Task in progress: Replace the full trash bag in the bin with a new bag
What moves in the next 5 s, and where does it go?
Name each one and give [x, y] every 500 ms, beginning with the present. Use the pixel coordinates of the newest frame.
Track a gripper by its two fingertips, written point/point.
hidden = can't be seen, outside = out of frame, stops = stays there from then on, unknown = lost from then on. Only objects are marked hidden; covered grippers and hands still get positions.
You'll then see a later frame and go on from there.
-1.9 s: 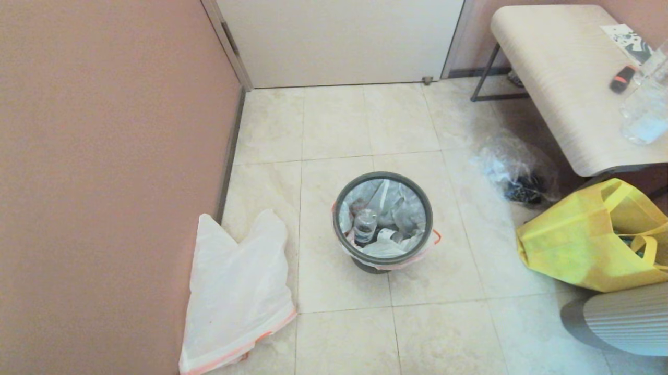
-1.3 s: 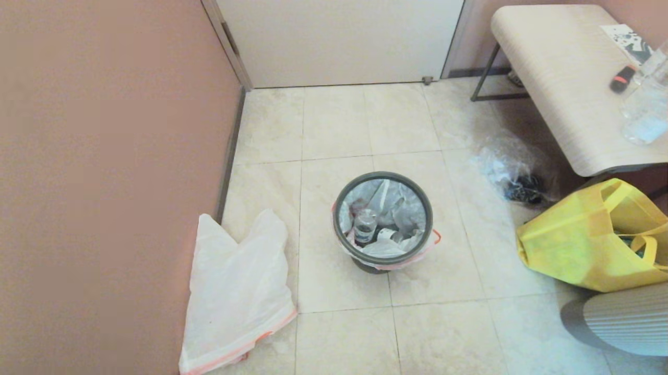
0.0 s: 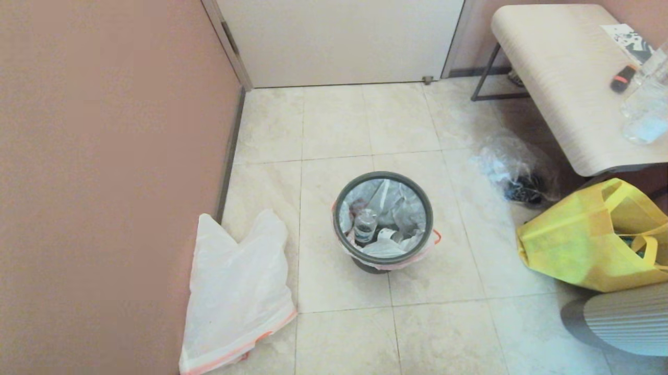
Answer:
gray bin rim ring: [383, 218] [383, 218] [383, 218] [383, 218] [383, 218] [383, 219] [382, 222] [382, 227] [391, 235] [420, 249] [472, 274]
black round trash bin: [382, 223] [382, 223] [382, 223] [382, 223] [382, 223] [382, 223] [382, 226] [388, 228] [399, 229] stops
full white drawstring trash bag: [384, 221] [384, 221] [384, 221] [384, 221] [384, 221] [384, 221] [384, 224] [389, 227] [399, 226] stops
robot's right gripper: outside [536, 179]/[537, 179] [456, 208]/[456, 208] [424, 214]/[444, 212] [411, 211]/[442, 208] [419, 211]/[435, 209] [429, 207]/[430, 207] [431, 211]/[432, 211] [435, 210]/[436, 210] [483, 231]/[484, 231] [593, 272]/[595, 272]

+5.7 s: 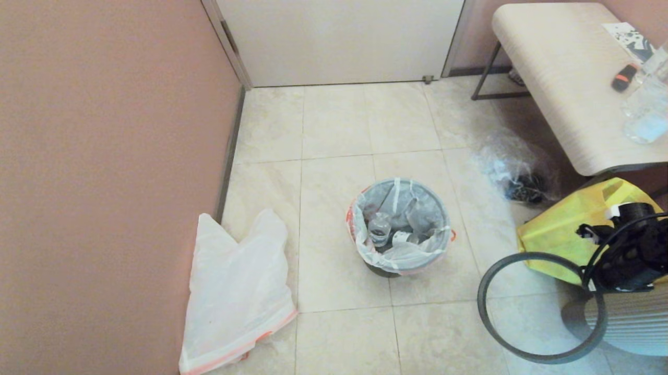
gray bin rim ring: [542, 307] [508, 321] [474, 336] stops
robot's right gripper: [593, 286]/[594, 286] [536, 293]/[537, 293] [523, 316]/[545, 311] [506, 302]/[527, 303] [483, 242]/[483, 242] [462, 224]/[468, 225] [450, 231]/[472, 231] [443, 235]/[471, 235] [444, 237]/[464, 237] [448, 234]/[449, 234] [455, 225]/[455, 226]

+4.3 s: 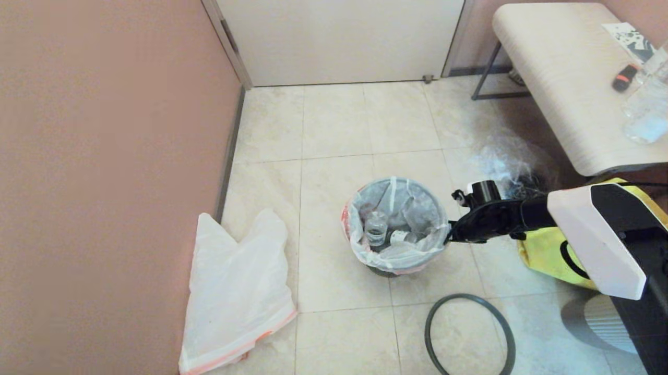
robot's right gripper: [449, 235]/[449, 235] [451, 227]/[451, 227] [463, 222]/[464, 222] [454, 215]/[454, 215] [443, 213]/[444, 213] [481, 231]/[486, 233] [463, 225]/[488, 233] [454, 228]/[485, 237] [455, 235]/[489, 244] [451, 235]/[485, 243] [445, 236]/[479, 240]

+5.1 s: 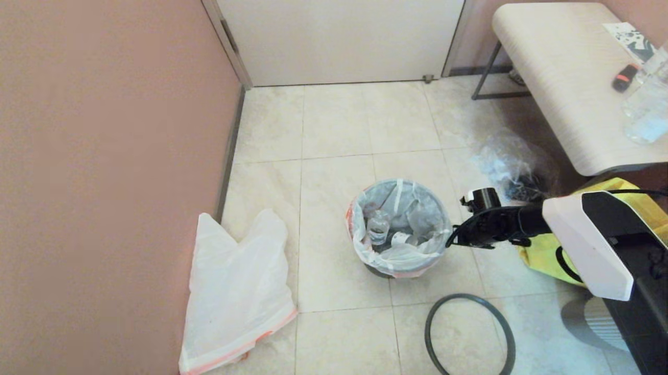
robot's right gripper: [445, 236]/[478, 240] [446, 240]/[467, 241] [460, 237]/[460, 237] [466, 225]/[466, 225] [457, 211]/[458, 211] [442, 209]/[443, 209] [443, 209]/[443, 210] [464, 209]/[465, 210] [446, 213]/[447, 213] [425, 219]/[426, 219] [415, 223]/[415, 224]

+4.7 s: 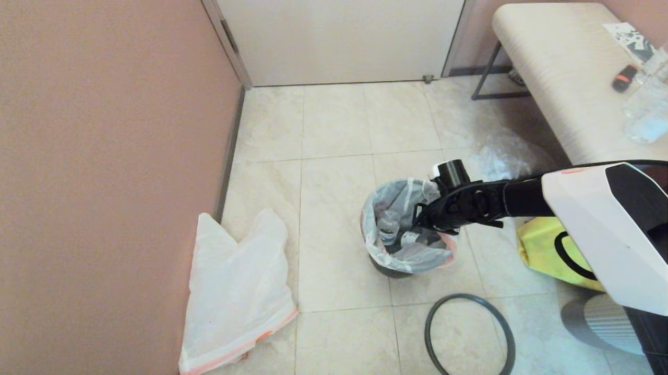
black round trash bin: [409, 229] [404, 236] [405, 235] [405, 234] [405, 234] [405, 234] [403, 235] [403, 235] [403, 234] [404, 234] [395, 232]
full white drawstring trash bag: [409, 226] [402, 233] [404, 232] [404, 232] [405, 232] [405, 232] [402, 232] [402, 232] [402, 232] [403, 232] [394, 229]
robot's left gripper: outside outside outside outside outside outside outside [171, 260]/[171, 260] [327, 210]/[327, 210] [359, 210]/[375, 216] [352, 216]/[376, 223]
robot's right gripper: [421, 222]/[422, 222] [409, 227]/[410, 227] [412, 230]/[413, 230] [436, 233]/[437, 233] [437, 229]/[437, 229] [431, 222]/[432, 222] [425, 222]/[426, 222] [422, 222]/[423, 223] [423, 221]/[424, 221] stops

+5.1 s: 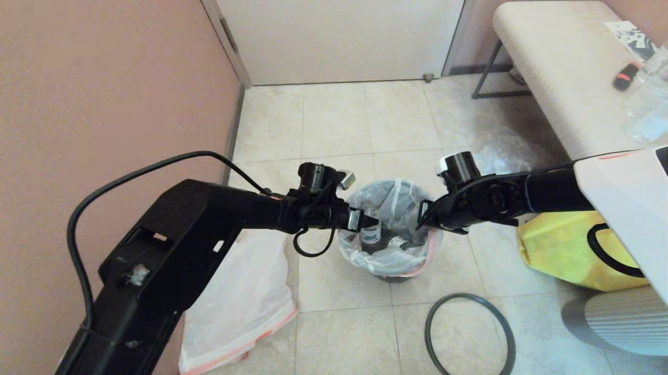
black round trash bin: [392, 231] [398, 232] [404, 233] [409, 235] [411, 241] stops
full white drawstring trash bag: [390, 228] [396, 230] [402, 232] [406, 234] [405, 236] [404, 237] [403, 237] [401, 234] [403, 227] [419, 206] [469, 157]
robot's left gripper: [352, 214]/[378, 222] [351, 212]/[381, 221] [349, 217]/[374, 225] [366, 227]/[371, 228] [370, 225]/[375, 226] [368, 228]/[373, 229] [363, 222]/[373, 224] [350, 215]/[376, 218] [316, 255]/[319, 256] [311, 274]/[312, 274] [312, 287]/[313, 287]
robot's right gripper: [427, 220]/[428, 220] [427, 220]/[428, 220] [427, 219]/[428, 219] [426, 219]/[427, 219] [413, 212]/[414, 212] [407, 184]/[407, 184] [401, 169]/[402, 170] [405, 172]/[406, 172] [411, 151]/[412, 152] [446, 85]/[447, 85] outside

